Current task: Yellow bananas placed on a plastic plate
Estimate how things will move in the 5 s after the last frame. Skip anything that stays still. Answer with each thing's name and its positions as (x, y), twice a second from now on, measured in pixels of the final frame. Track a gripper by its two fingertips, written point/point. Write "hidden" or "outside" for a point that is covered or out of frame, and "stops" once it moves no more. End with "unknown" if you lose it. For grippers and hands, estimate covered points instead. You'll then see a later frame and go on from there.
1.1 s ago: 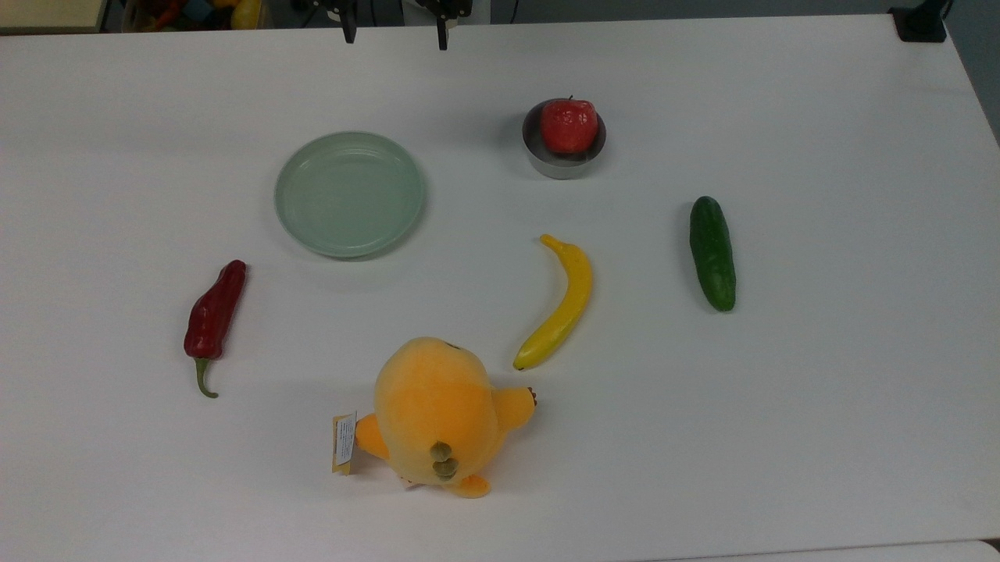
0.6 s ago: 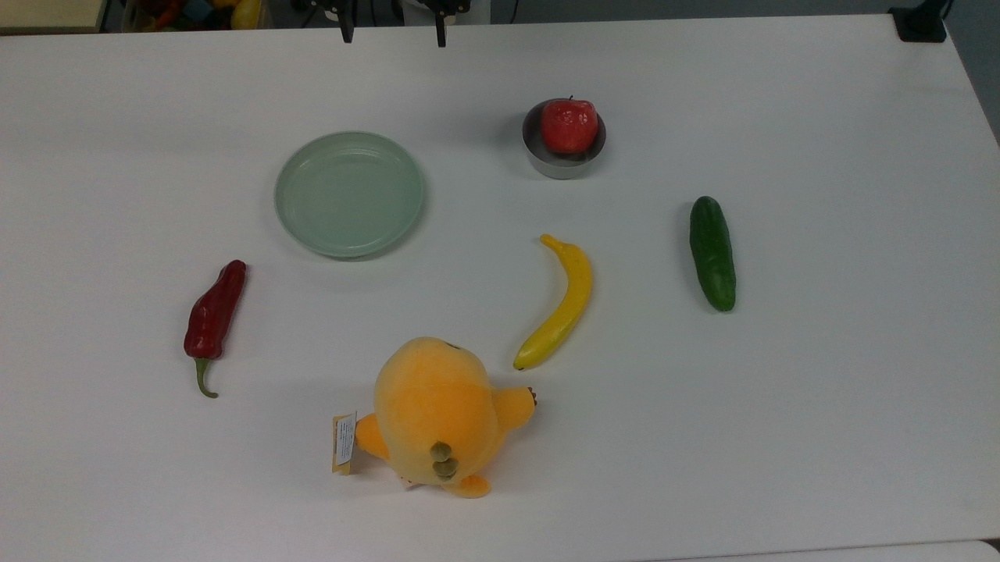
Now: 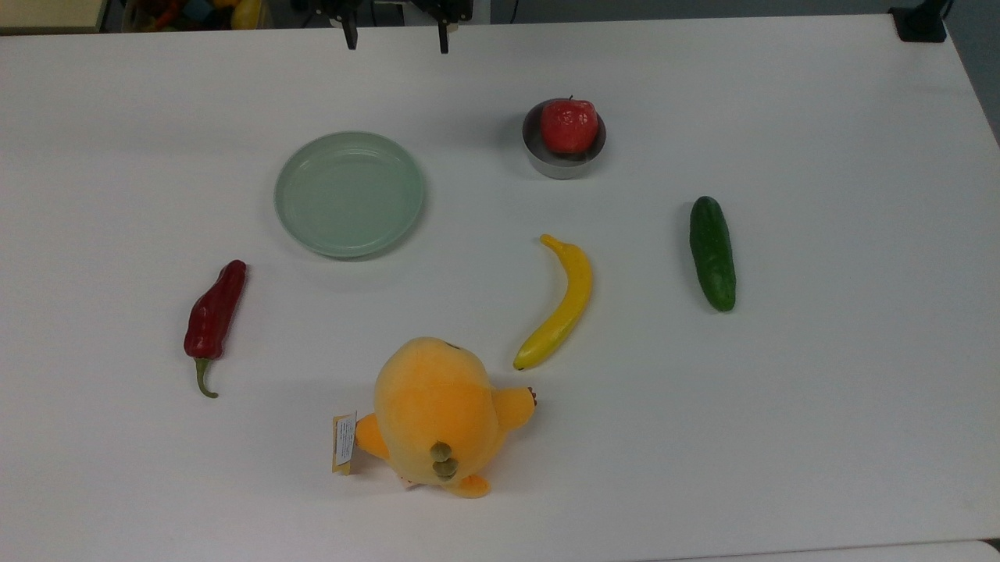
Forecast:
yellow banana: (572, 303) (572, 303) (572, 303) (572, 303) (572, 303) (569, 302) (544, 279) (514, 250) (428, 156) (384, 164) (380, 181)
gripper: (358, 45)/(440, 50) (408, 128)/(484, 139) (491, 203)/(559, 225) (524, 262)/(587, 287) (544, 281)/(606, 303) (559, 293)/(590, 304) (559, 298)/(581, 305) (509, 241)/(532, 246) (427, 135)/(451, 137) (379, 142)/(402, 144) (368, 148)/(409, 151)

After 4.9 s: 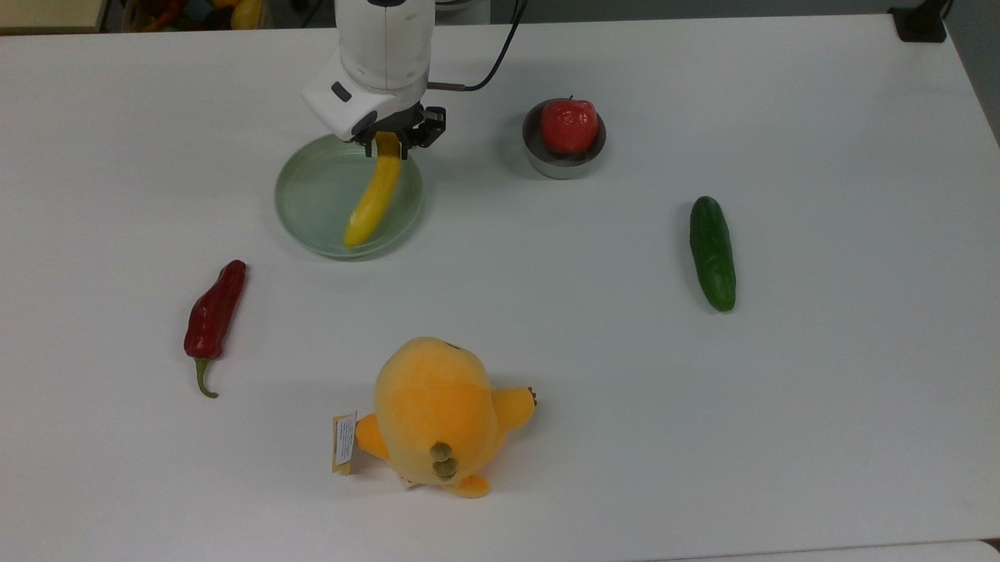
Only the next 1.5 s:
gripper: (374, 149)/(405, 151) (352, 142)/(420, 149) (346, 110)/(422, 125) (385, 75)/(468, 85)

